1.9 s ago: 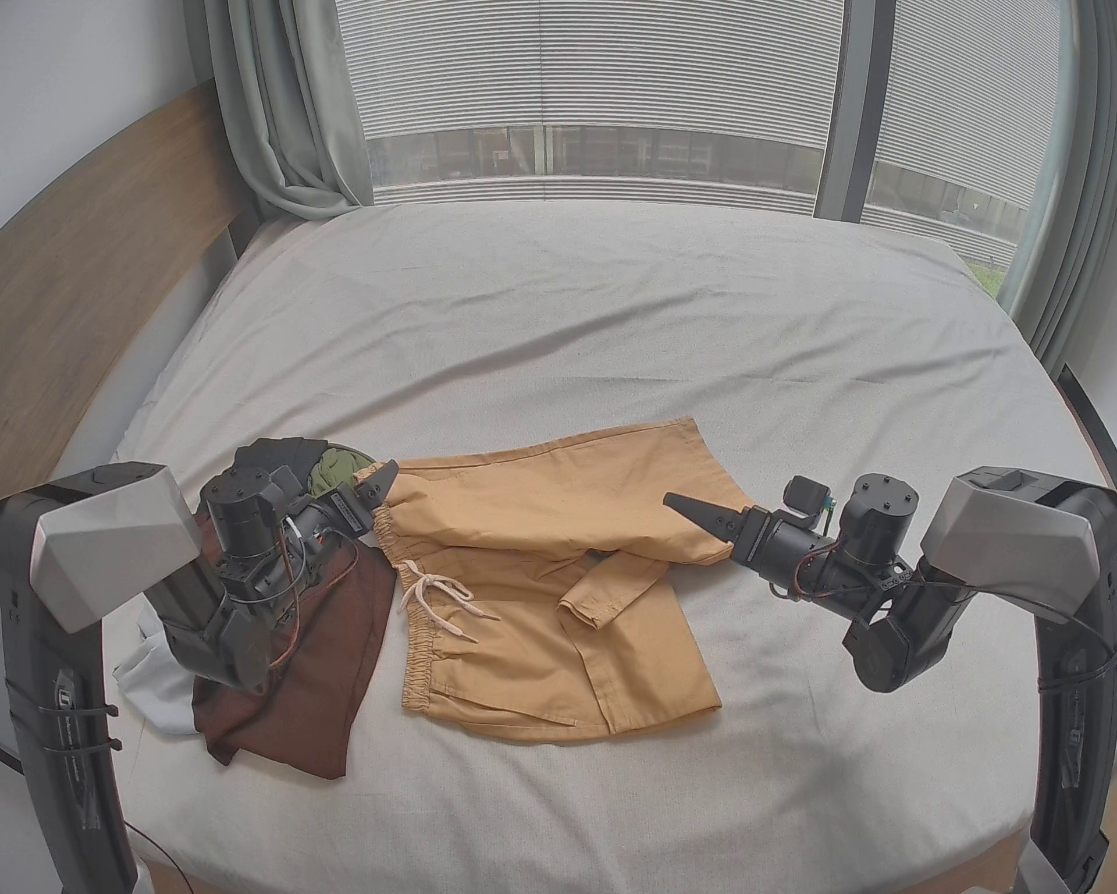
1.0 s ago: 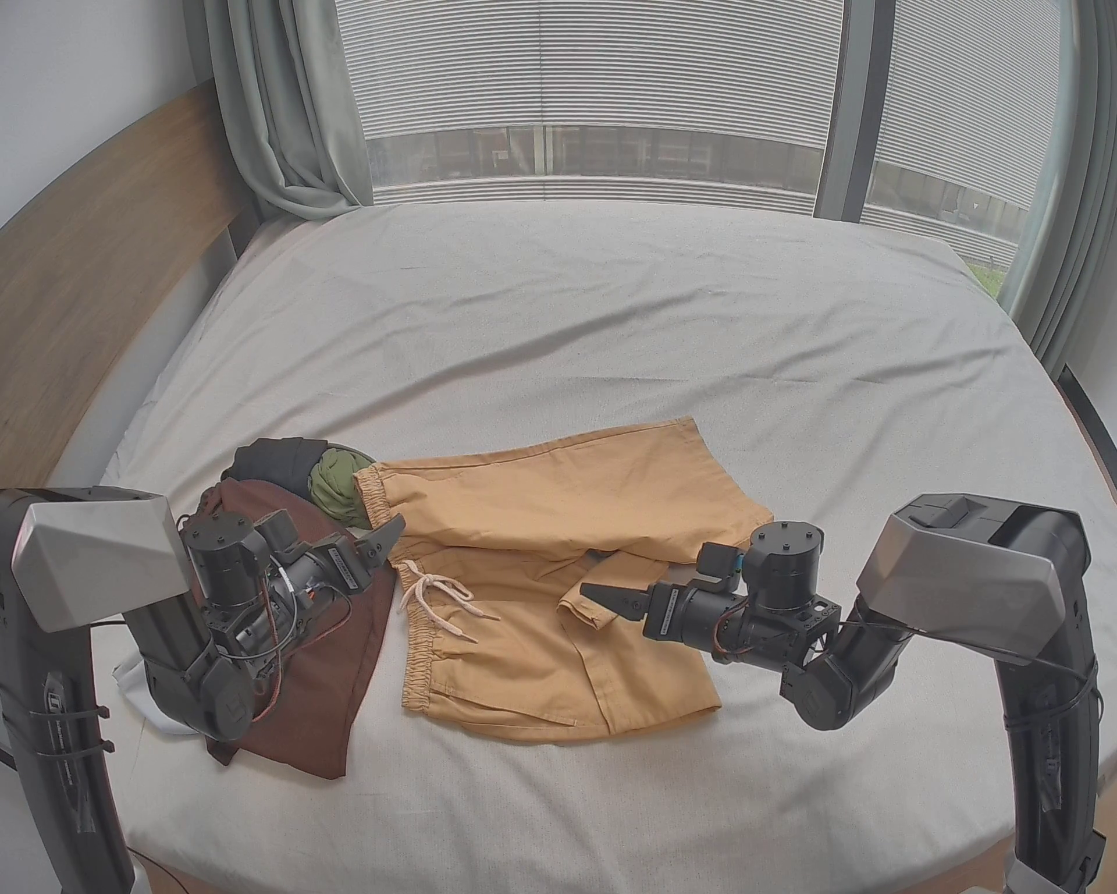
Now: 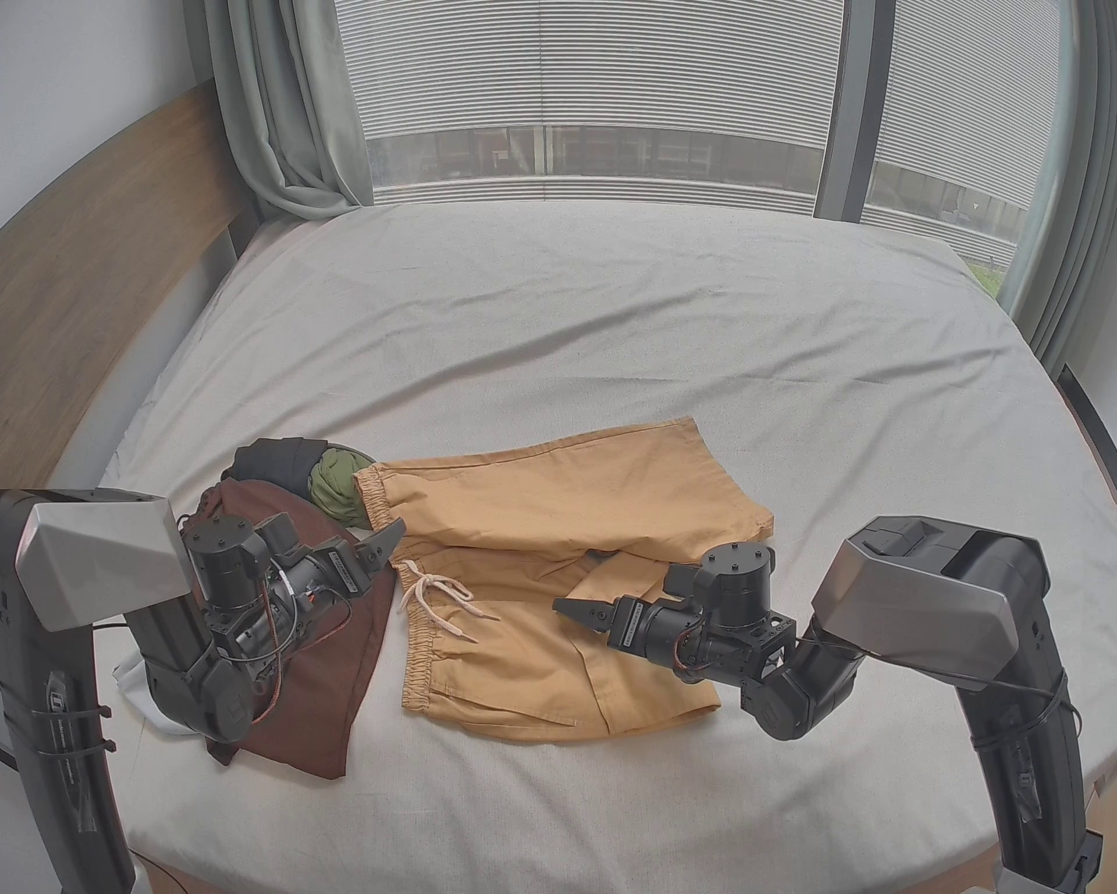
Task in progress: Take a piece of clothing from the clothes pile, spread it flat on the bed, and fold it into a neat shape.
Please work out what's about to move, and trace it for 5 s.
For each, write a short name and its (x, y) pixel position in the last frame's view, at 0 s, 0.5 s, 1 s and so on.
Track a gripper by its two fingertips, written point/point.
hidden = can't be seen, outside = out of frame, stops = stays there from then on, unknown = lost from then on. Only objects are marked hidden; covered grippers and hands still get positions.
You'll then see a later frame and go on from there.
tan drawstring shorts: (562, 576) (562, 576) (564, 576) (570, 577) (579, 580) (587, 583) stops
robot's left gripper: (340, 537)/(400, 522) (341, 538)/(400, 524) (343, 541)/(403, 527) (348, 544)/(409, 530) (352, 548)/(412, 535) (355, 552)/(416, 540) (355, 554)/(416, 542) (356, 558)/(417, 545) (357, 558)/(418, 546) (358, 558)/(419, 546) (363, 574)/(424, 563)
robot's right gripper: (559, 599)/(612, 617) (585, 599)/(597, 604) (635, 600)/(637, 601) (744, 562)/(747, 563) (782, 546)/(785, 548) (785, 533)/(805, 543) (792, 547)/(838, 568) (780, 609)/(824, 636) (768, 651)/(814, 677) (774, 656)/(801, 675) (805, 656)/(807, 658)

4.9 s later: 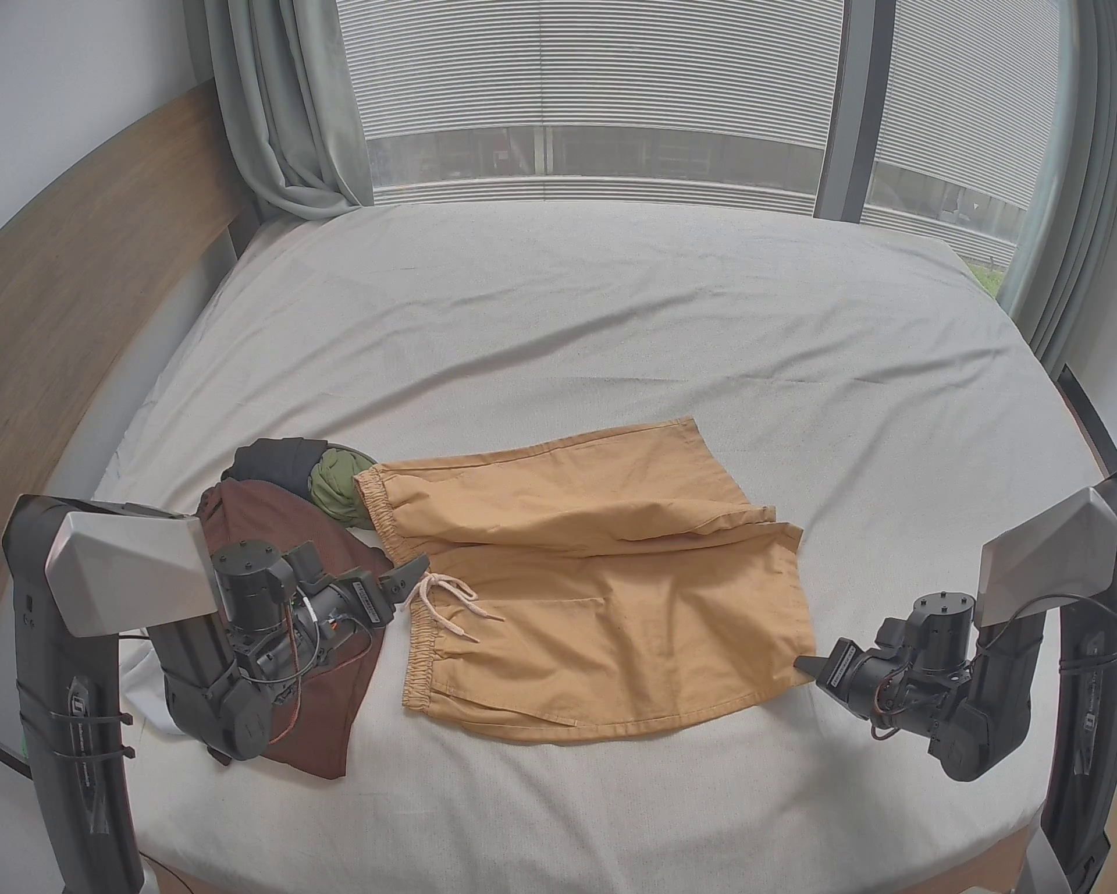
tan drawstring shorts: (592, 585) (592, 585) (592, 585) (592, 585) (592, 586) (592, 590) (592, 594) (589, 607) (587, 623) stops
robot's left gripper: (362, 568)/(424, 557) (366, 632)/(427, 623) (390, 672)/(450, 659) (398, 693)/(457, 679) (408, 696)/(467, 683) (424, 692)/(451, 686) (424, 699)/(428, 698) (395, 728)/(399, 728) (380, 761)/(385, 760) (361, 773)/(408, 770) (355, 768)/(418, 763)
robot's right gripper: (799, 658)/(801, 660) (807, 652)/(809, 654) (802, 656)/(804, 658) (801, 659)/(803, 661) (801, 660)/(803, 661) (801, 660)/(804, 661) (808, 669)/(810, 670) (818, 707)/(821, 708) (827, 726)/(829, 726) (812, 726)/(838, 726) (795, 724)/(849, 726)

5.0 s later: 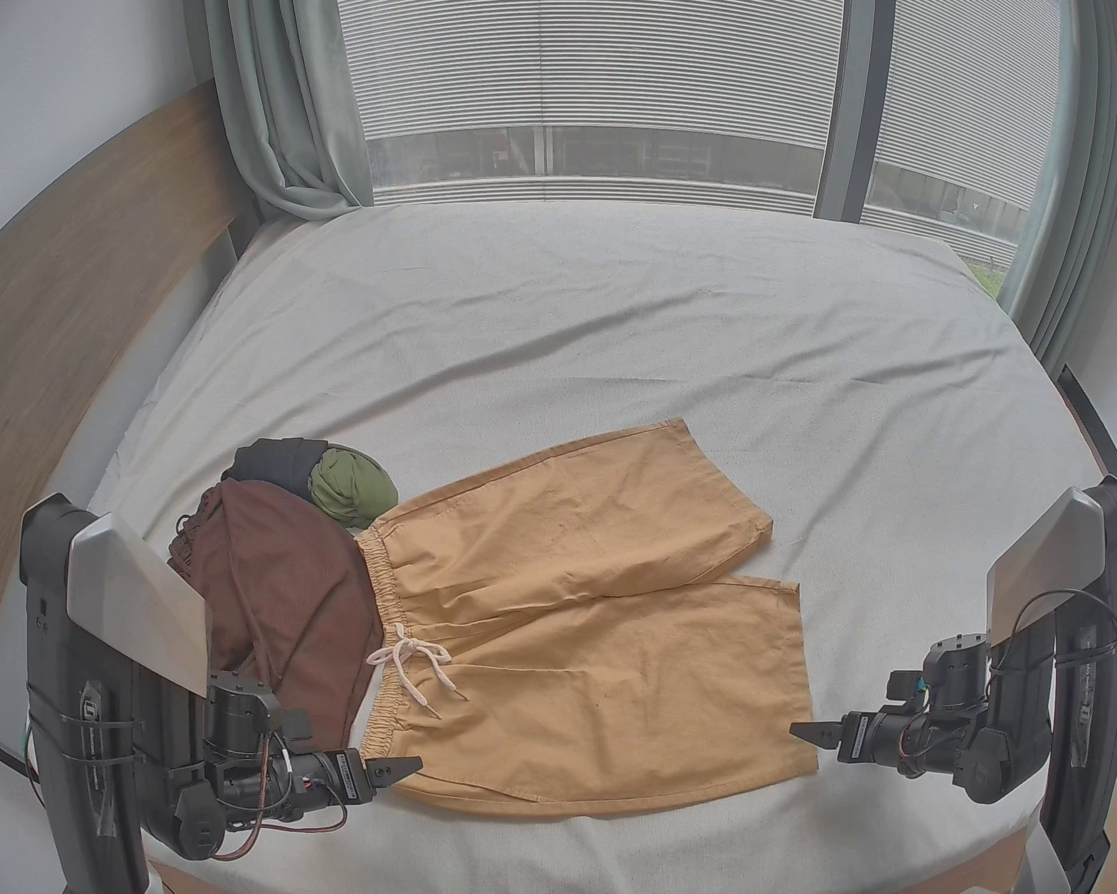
tan drawstring shorts: (585, 630) (585, 630) (585, 630) (585, 630) (585, 630) (585, 630) (585, 634) (585, 638) (581, 641) (576, 623) (571, 604)
robot's left gripper: (355, 768)/(418, 763) (382, 762)/(388, 761) (381, 763)/(386, 762) (381, 763)/(386, 763) (381, 763)/(386, 763) (381, 763)/(386, 763) (381, 774)/(386, 773) (378, 804)/(383, 804) (381, 766)/(386, 766) (386, 727)/(391, 726) (386, 700)/(390, 699)
robot's right gripper: (795, 724)/(849, 726) (795, 722)/(849, 724) (782, 734)/(835, 734) (770, 745)/(820, 744) (766, 748)/(817, 746) (791, 745)/(793, 745) (805, 757)/(808, 757) (812, 756)/(815, 756) (812, 734)/(815, 733) (812, 671)/(815, 671) (811, 610)/(813, 610)

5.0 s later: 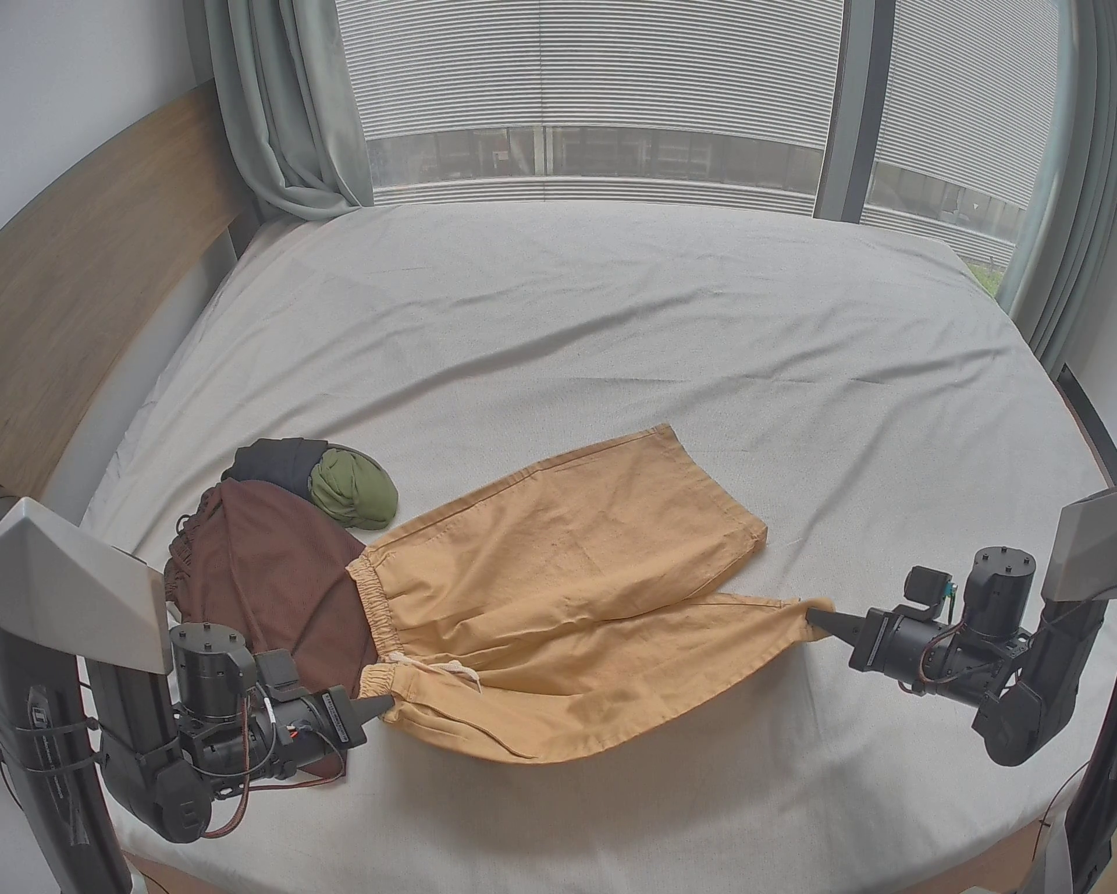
tan drawstring shorts: (571, 604) (574, 588) (579, 577) (584, 566) (588, 556) (584, 552) (580, 547) (575, 547) stops
robot's left gripper: (386, 700)/(390, 699) (382, 682)/(386, 680) (382, 673)/(386, 670) (381, 648)/(385, 645) (378, 625)/(382, 622) (371, 604)/(375, 600) (359, 591)/(362, 588) (355, 569)/(358, 565) (353, 570)/(356, 566) (354, 574)/(358, 568) (323, 583)/(358, 533)
robot's right gripper: (811, 610)/(813, 610) (806, 581)/(808, 581) (802, 549)/(804, 550) (795, 510)/(797, 511) (786, 457)/(788, 459) (771, 420)/(773, 421) (744, 403)/(746, 404) (728, 410)/(730, 411) (712, 418)/(714, 419) (709, 419)/(711, 420) (688, 401)/(734, 425)

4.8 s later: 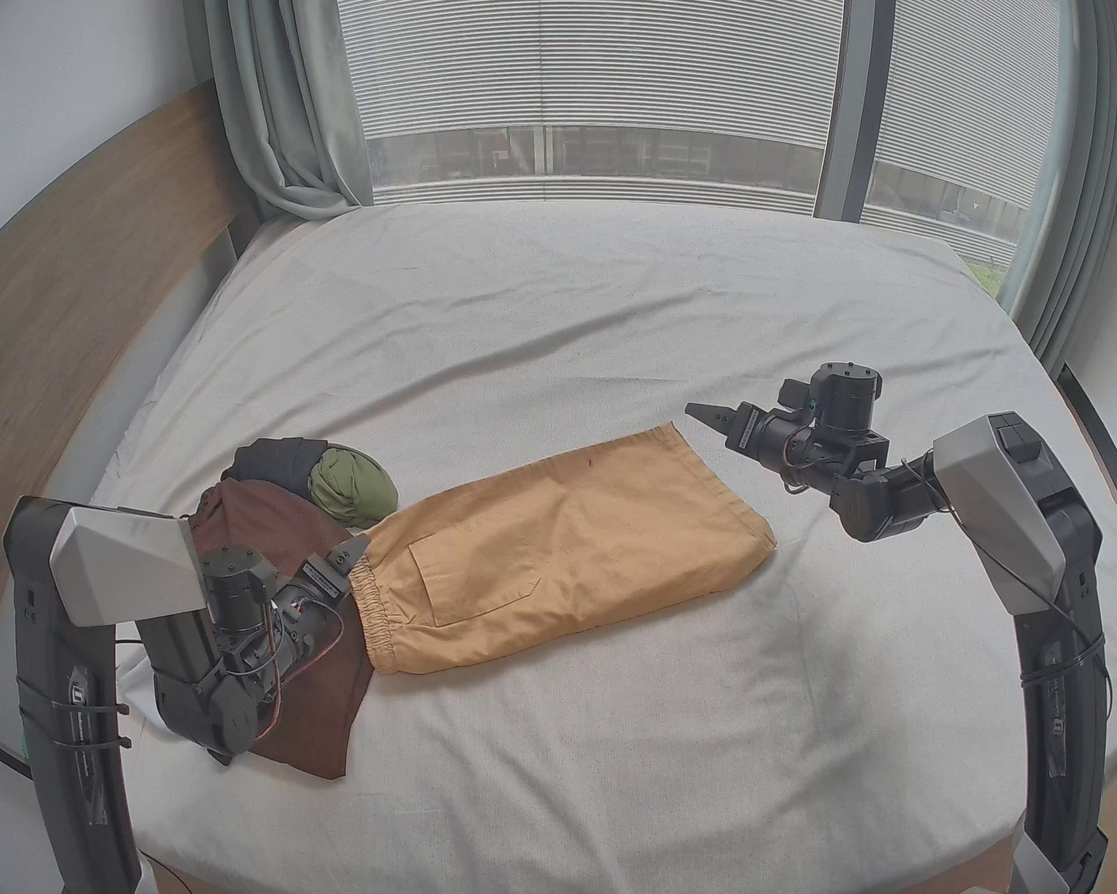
robot's left gripper: (331, 587)/(365, 539) (326, 585)/(362, 534) (338, 564)/(381, 517) (352, 503)/(402, 476) (341, 536)/(407, 538) (344, 555)/(410, 558) stops
robot's right gripper: (691, 406)/(731, 425) (687, 407)/(735, 432) (704, 429)/(749, 449) (720, 446)/(756, 466) (717, 467)/(752, 486) (696, 507)/(734, 524) (682, 544)/(725, 558) (684, 560)/(730, 578) (683, 564)/(728, 585) (655, 561)/(699, 583) (654, 555)/(691, 576)

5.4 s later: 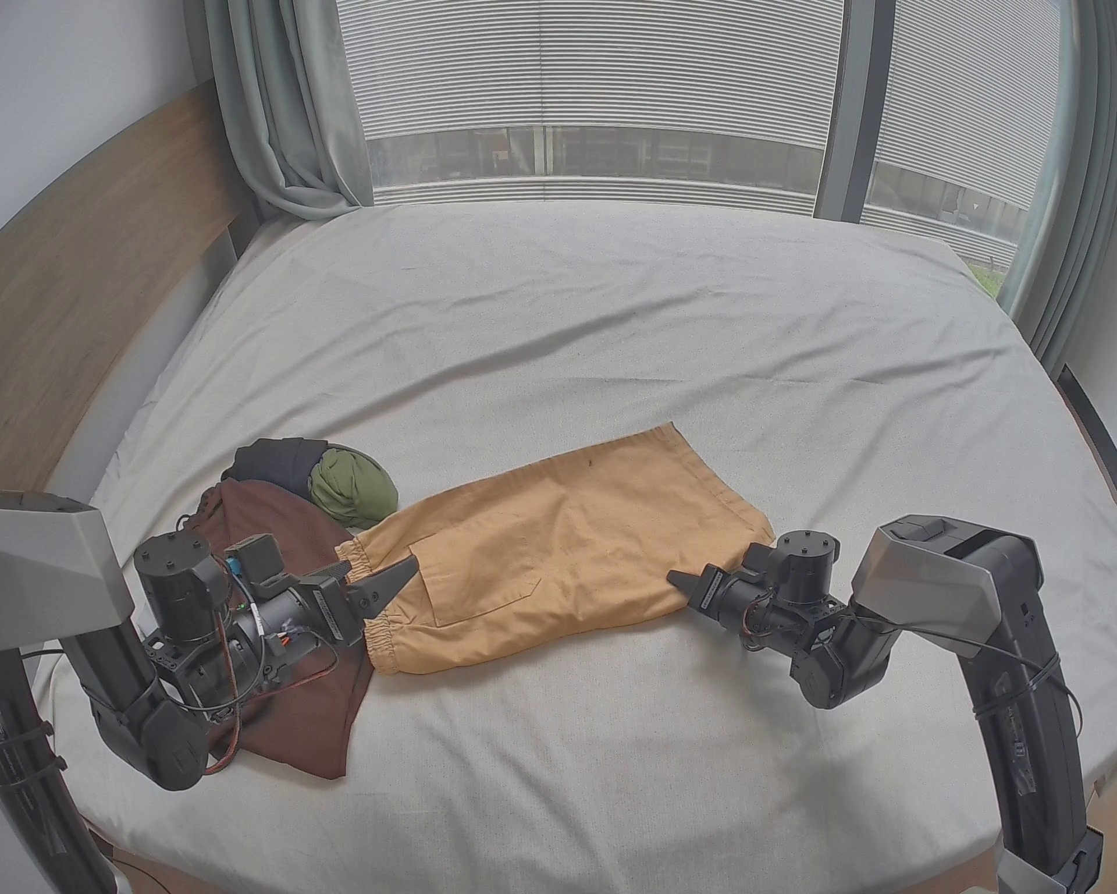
tan drawstring shorts: (567, 550) (586, 566) (620, 597) (651, 624) (662, 634) stops
robot's left gripper: (349, 562)/(412, 561) (349, 564)/(412, 562) (351, 568)/(414, 565) (357, 576)/(421, 575) (369, 595)/(433, 596) (388, 612)/(449, 606) (403, 632)/(461, 616) (410, 654)/(467, 635) (416, 676)/(473, 655) (425, 686)/(480, 665) (452, 678)/(505, 653)
robot's right gripper: (672, 572)/(675, 573) (695, 594)/(698, 595) (737, 633)/(740, 634) (780, 663)/(783, 663) (789, 675)/(792, 676) (763, 682)/(820, 686) (752, 707)/(807, 700) (732, 670)/(782, 660) stops

